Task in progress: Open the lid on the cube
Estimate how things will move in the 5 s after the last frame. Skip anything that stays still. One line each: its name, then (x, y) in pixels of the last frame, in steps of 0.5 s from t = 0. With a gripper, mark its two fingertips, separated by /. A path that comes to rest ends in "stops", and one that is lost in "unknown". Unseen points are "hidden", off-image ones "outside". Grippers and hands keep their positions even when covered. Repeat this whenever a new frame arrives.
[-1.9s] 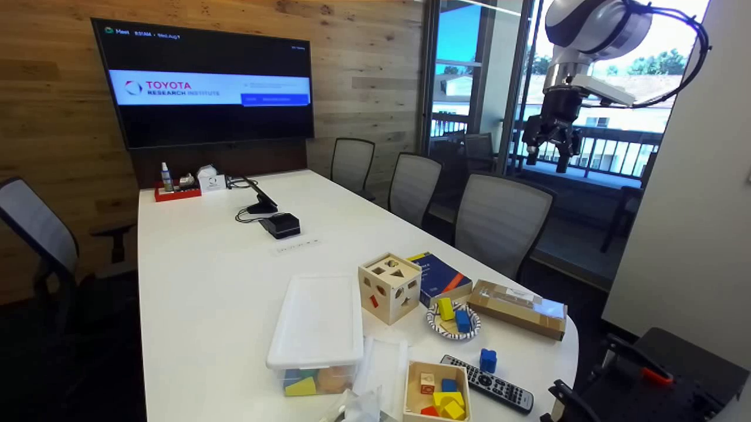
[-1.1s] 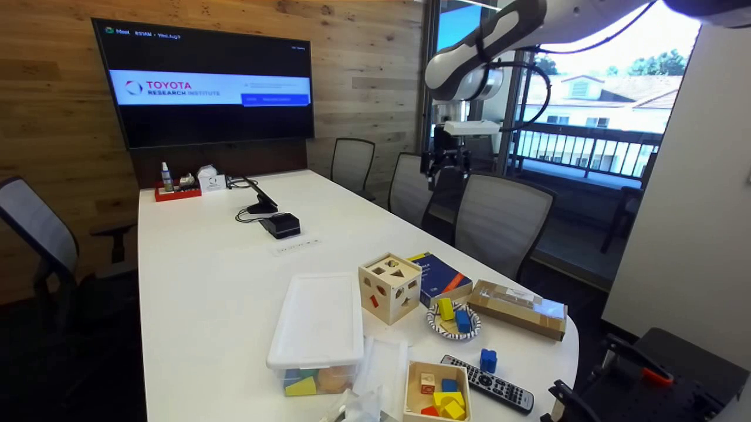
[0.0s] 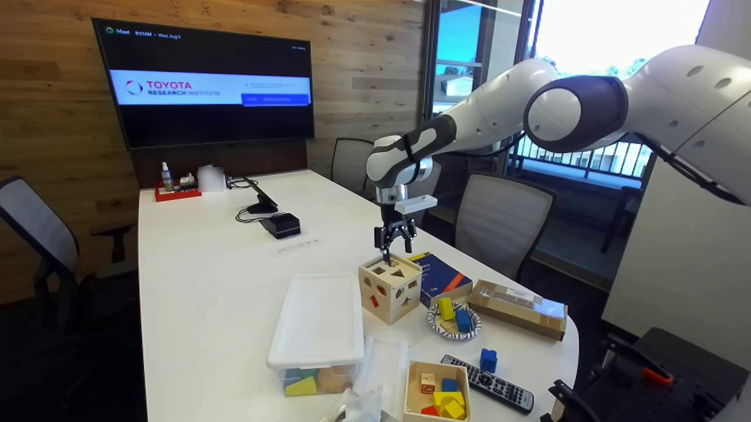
wooden shape-sorter cube: (390, 287) (390, 287) (390, 287) (392, 288) (399, 290) (400, 290) (400, 290) (400, 290) (401, 290) (404, 294) (409, 298)
wooden sliding lid: (391, 271) (391, 271) (392, 271) (393, 271) (400, 274) (401, 274) (401, 274) (401, 274) (403, 275) (407, 279) (416, 285)
gripper: (408, 252)/(388, 260) (402, 261)/(383, 270) (402, 267)/(382, 276) (406, 269)/(387, 278) (416, 274)/(397, 283) (412, 271)/(390, 279) (406, 263)/(382, 269) (406, 263)/(381, 270) (406, 265)/(381, 272) (409, 273)/(384, 279) (418, 280)/(391, 285)

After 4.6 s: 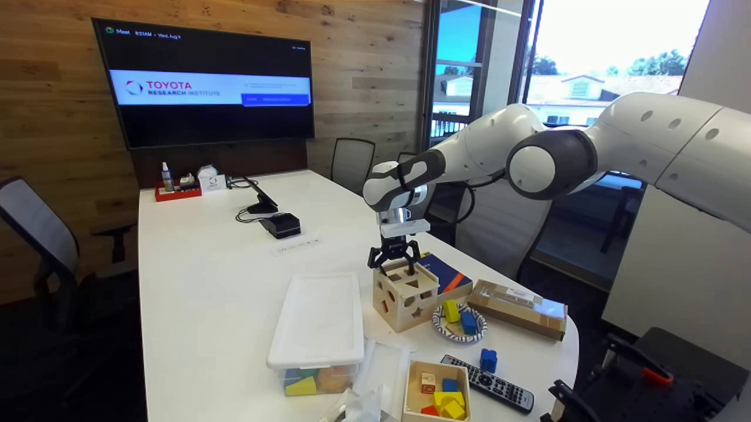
wooden shape-sorter cube: (405, 295) (409, 299) (408, 301) (408, 301) (408, 301) (409, 302) (411, 304) (413, 308) (420, 316) (427, 322) (427, 322)
wooden sliding lid: (408, 280) (418, 286) (420, 290) (420, 290) (420, 290) (421, 291) (424, 294) (429, 298) (437, 307) (447, 315) (447, 315)
patterned paper bowl: (459, 324) (467, 326) (467, 326) (467, 326) (467, 326) (468, 326) (471, 327) (474, 329) (481, 331) stops
yellow block: (451, 311) (456, 314) (456, 314) (456, 314) (456, 314) (457, 315) (459, 316) (461, 319) (465, 323) stops
blue block: (468, 322) (475, 325) (475, 325) (475, 325) (475, 325) (476, 325) (479, 325) (482, 326) (486, 326) stops
gripper: (411, 275)/(385, 281) (421, 281)/(394, 286) (431, 287)/(403, 292) (427, 281)/(398, 285) (425, 275)/(397, 279) (423, 276)/(396, 281) (423, 278)/(396, 283) (428, 283)/(400, 288) (438, 294)/(410, 299) (447, 301)/(418, 306) (443, 285)/(415, 288)

